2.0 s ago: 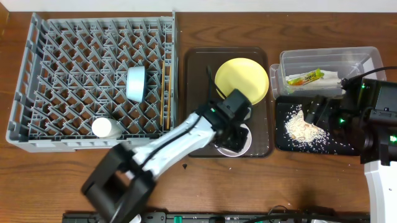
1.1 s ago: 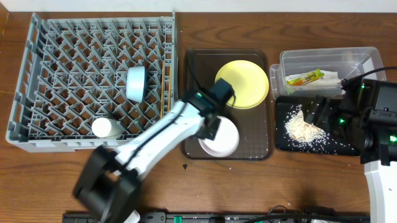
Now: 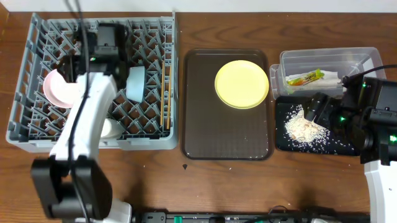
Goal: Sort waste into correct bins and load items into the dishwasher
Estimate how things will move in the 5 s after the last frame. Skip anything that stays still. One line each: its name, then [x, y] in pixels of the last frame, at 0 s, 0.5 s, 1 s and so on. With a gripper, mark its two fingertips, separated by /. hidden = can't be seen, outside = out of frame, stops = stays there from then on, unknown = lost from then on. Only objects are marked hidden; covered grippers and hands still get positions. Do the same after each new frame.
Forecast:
pink bowl: [63, 88] [64, 86] [64, 85] [65, 83] hidden [79, 78] [75, 78] [84, 78] [101, 81] [111, 87] [111, 86]
robot's left gripper: [60, 59]/[74, 59] [24, 102]/[35, 84] [54, 97]/[60, 86] [54, 86]/[54, 85] [56, 76]/[57, 76] [72, 70]/[73, 70] [67, 67]/[68, 67] [83, 68]/[84, 68] [104, 64]/[113, 66] [114, 55]/[132, 56] [171, 75]/[197, 82]
robot's right gripper: [305, 102]/[328, 113] [305, 102]/[328, 113] [305, 102]/[328, 113] [304, 104]/[328, 115] [304, 104]/[328, 115] [304, 104]/[328, 115] [304, 103]/[328, 114] [304, 103]/[328, 114] [304, 103]/[328, 114] [304, 103]/[328, 114] [262, 114]/[281, 115]

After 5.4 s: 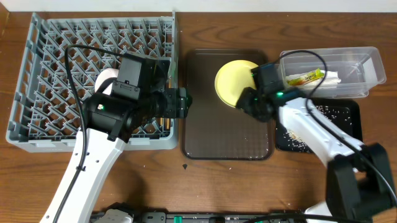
yellow plate: [242, 84] [236, 85] [225, 88] [208, 100] [164, 101] [99, 84] hidden hidden hidden hidden hidden
robot's left gripper: [173, 88]/[197, 92] [172, 92]/[196, 96] [175, 88]/[206, 94] [195, 94]/[203, 95] [159, 90]/[162, 91] [43, 61]/[47, 60] [69, 54]/[72, 55] [75, 57]/[87, 61] [65, 45]/[98, 51] [92, 55]/[130, 59] [101, 72]/[140, 74]
robot's right gripper: [238, 102]/[252, 110] [242, 114]/[243, 114] [255, 89]/[255, 89] [234, 94]/[234, 94] [238, 99]/[250, 93] [239, 102]/[252, 96] [239, 102]/[252, 96] [239, 102]/[252, 96] [239, 103]/[253, 97] [247, 103]/[264, 100] [270, 105]/[302, 95]

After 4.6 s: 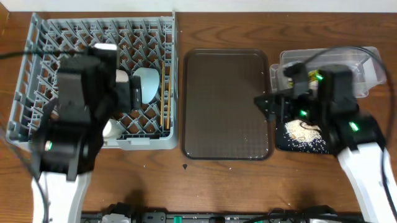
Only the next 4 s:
robot's left gripper: [101, 64]/[139, 68] [101, 71]/[140, 73] [102, 71]/[141, 73] [102, 72]/[141, 73] [102, 72]/[141, 73] [78, 81]/[120, 77] [86, 118]/[120, 111] [97, 125]/[127, 118] [97, 126]/[127, 119]
robot's right gripper: [257, 99]/[278, 94] [270, 106]/[303, 96] [269, 124]/[303, 103] [265, 141]/[297, 124] stops

